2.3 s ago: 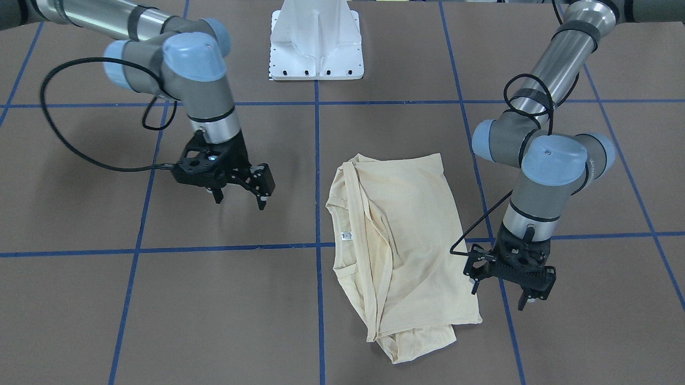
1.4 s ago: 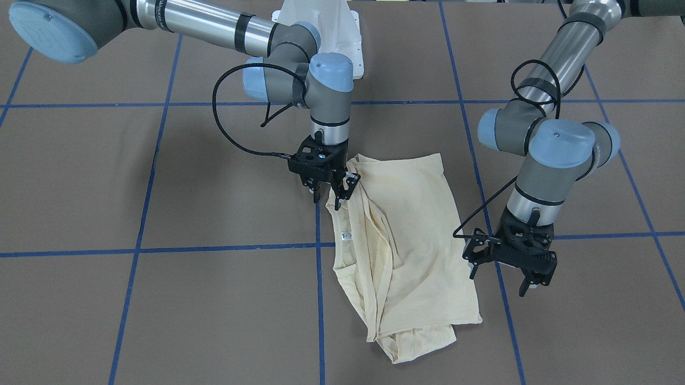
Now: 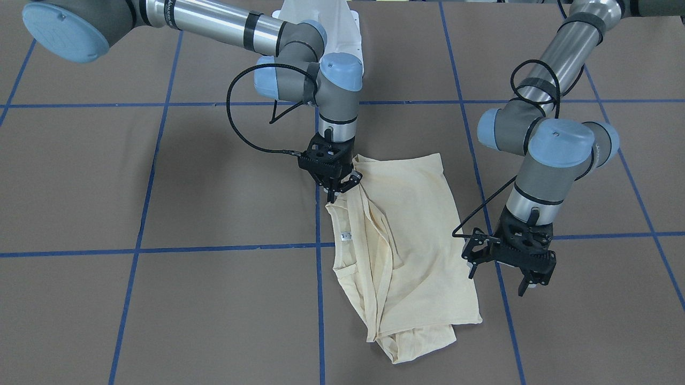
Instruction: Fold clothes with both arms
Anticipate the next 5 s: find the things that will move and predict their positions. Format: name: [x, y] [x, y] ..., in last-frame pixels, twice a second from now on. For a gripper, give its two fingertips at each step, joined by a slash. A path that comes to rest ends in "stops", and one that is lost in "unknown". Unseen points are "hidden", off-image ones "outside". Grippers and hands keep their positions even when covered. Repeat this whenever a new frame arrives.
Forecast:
cream shirt: [400, 252] [366, 232] [355, 222] [349, 216] stops
robot's right gripper: [330, 201]/[329, 201] [289, 176]/[289, 175] [283, 160]/[277, 159] [299, 178]/[264, 172] [332, 192]/[296, 186] [331, 201]/[316, 199] [331, 203]/[322, 202] [327, 203]/[327, 203] [289, 197]/[289, 197] [284, 196]/[270, 196] [307, 183]/[270, 180]

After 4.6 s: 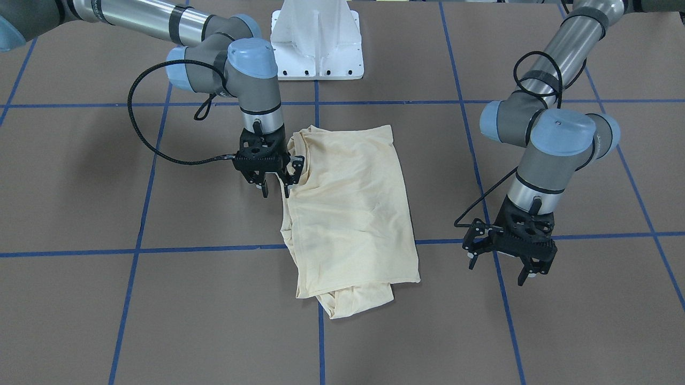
robot's left gripper: [517, 283]/[472, 267] [517, 283]/[473, 267] [517, 283]/[472, 267] [517, 282]/[472, 267] [514, 281]/[470, 266] [510, 278]/[466, 263] [476, 212]/[437, 198] [430, 153]/[397, 143] [401, 137]/[369, 131] [391, 133]/[369, 130] [393, 133]/[371, 131]
robot's right gripper: [288, 196]/[267, 196] [311, 177]/[275, 172] [314, 154]/[280, 147] [305, 152]/[271, 146] [276, 150]/[240, 145] [269, 140]/[231, 135] [274, 130]/[236, 130] [241, 128]/[204, 130] [228, 133]/[191, 136] stops

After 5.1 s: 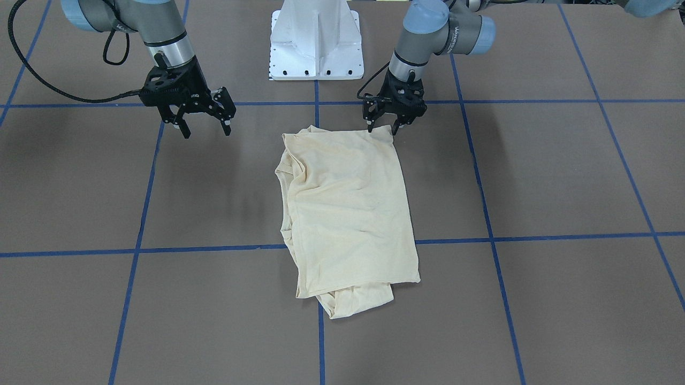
cream shirt: [348, 217] [348, 217] [348, 217] [348, 217] [348, 217] [348, 217] [348, 217] [348, 217] [346, 216] [337, 205] [328, 192]
robot's left gripper: [393, 134]/[371, 131] [394, 135]/[372, 132] [386, 135]/[380, 134] [383, 134]/[382, 134] [382, 133]/[381, 133] [382, 133]/[381, 133] [381, 133]/[380, 133] [381, 133]/[380, 133] [380, 133]/[379, 133] [378, 130]/[377, 130] [372, 82]/[371, 82]
robot's right gripper: [228, 135]/[190, 137] [227, 135]/[190, 138] [228, 135]/[190, 138] [251, 149]/[215, 149] [294, 167]/[262, 161] [305, 165]/[274, 159] [306, 164]/[276, 158] [303, 166]/[279, 161] [293, 165]/[289, 164] [288, 155]/[287, 155] [271, 108]/[270, 108]

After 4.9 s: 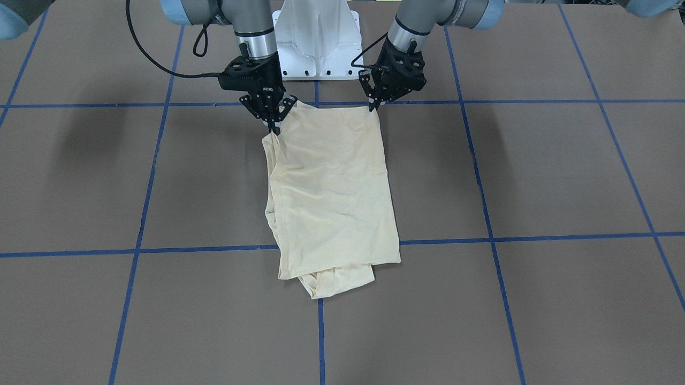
cream shirt: [330, 197] [323, 176] [317, 159] [318, 170] [318, 180] [319, 186] stops
robot's left gripper: [372, 100]/[371, 99] [373, 53]/[372, 53] [369, 101]/[368, 101] [378, 153]/[377, 153] [382, 179]/[375, 178] [422, 192]/[388, 183] [438, 195]/[398, 183] stops
robot's right gripper: [274, 124]/[273, 124] [266, 86]/[265, 86] [265, 132]/[263, 132] [261, 174]/[260, 174] [274, 205]/[258, 201] [301, 198]/[263, 191] [313, 170]/[289, 165] [307, 168]/[293, 165] [299, 210]/[286, 206] [288, 267]/[287, 267] [312, 229]/[287, 223]

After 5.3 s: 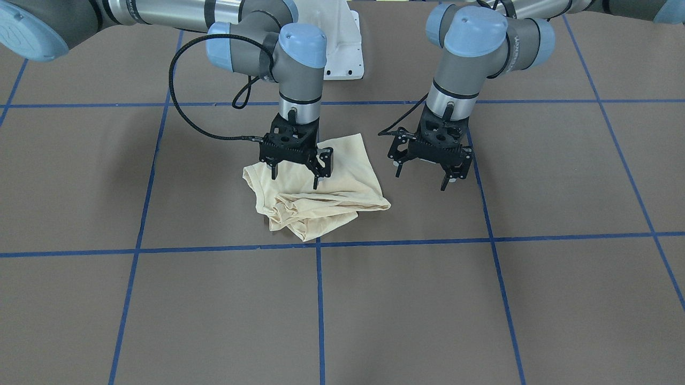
robot's left gripper: [441, 188]/[400, 176] [441, 187]/[400, 175] [441, 187]/[400, 175] [441, 187]/[400, 174] [452, 170]/[410, 157] [530, 152]/[483, 138] [680, 145]/[622, 131] outside outside outside outside
robot's right gripper: [313, 189]/[277, 180] [308, 181]/[272, 172] [297, 223]/[276, 218] [282, 257]/[269, 254] [267, 248]/[226, 242] [114, 193]/[63, 195] outside outside outside outside outside

